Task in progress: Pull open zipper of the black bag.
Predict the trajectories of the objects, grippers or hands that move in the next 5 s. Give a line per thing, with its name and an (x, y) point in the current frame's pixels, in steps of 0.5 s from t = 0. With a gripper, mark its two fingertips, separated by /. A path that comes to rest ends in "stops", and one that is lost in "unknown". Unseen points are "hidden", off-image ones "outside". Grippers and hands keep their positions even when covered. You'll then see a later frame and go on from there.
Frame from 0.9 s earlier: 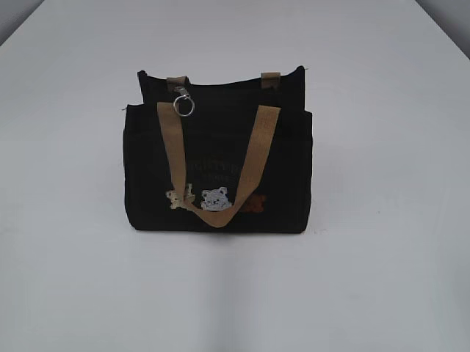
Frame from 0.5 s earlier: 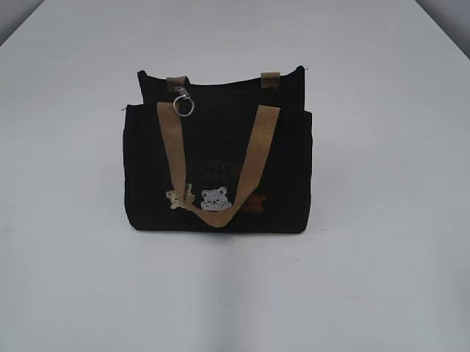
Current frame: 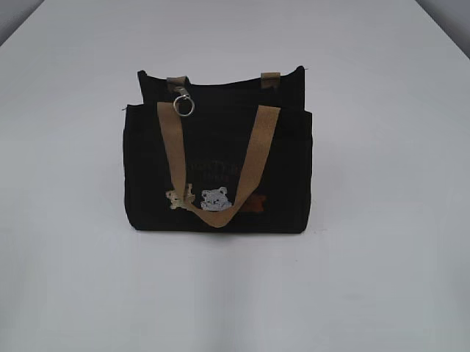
metal zipper pull with ring: (184, 103) (184, 103) (184, 103) (185, 103) (188, 104) (192, 105) (193, 106) (193, 106) (193, 107) (194, 106) (231, 100)
robot's left gripper: outside (30, 81)/(50, 97) (120, 135)/(132, 152) (171, 144)/(173, 147) stops
robot's right gripper: outside outside outside outside (295, 68)/(308, 70) (186, 70)/(201, 76) (193, 80)/(209, 86) (189, 80)/(208, 87) (189, 86)/(207, 93) (183, 102)/(192, 106) (227, 98)/(227, 98)

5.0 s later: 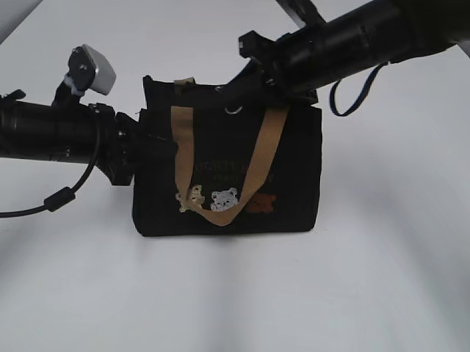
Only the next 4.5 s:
metal zipper pull with ring: (231, 100) (284, 98) (296, 99) (291, 99) stops
robot's left gripper: (173, 146)/(175, 149) (173, 146)/(175, 149) (172, 145)/(175, 149) (129, 153)/(146, 155) (27, 162)/(48, 163) outside outside stops
robot's right gripper: (227, 98)/(227, 98) (293, 94)/(293, 94) (294, 97)/(298, 99) (343, 108)/(368, 112) outside outside stops

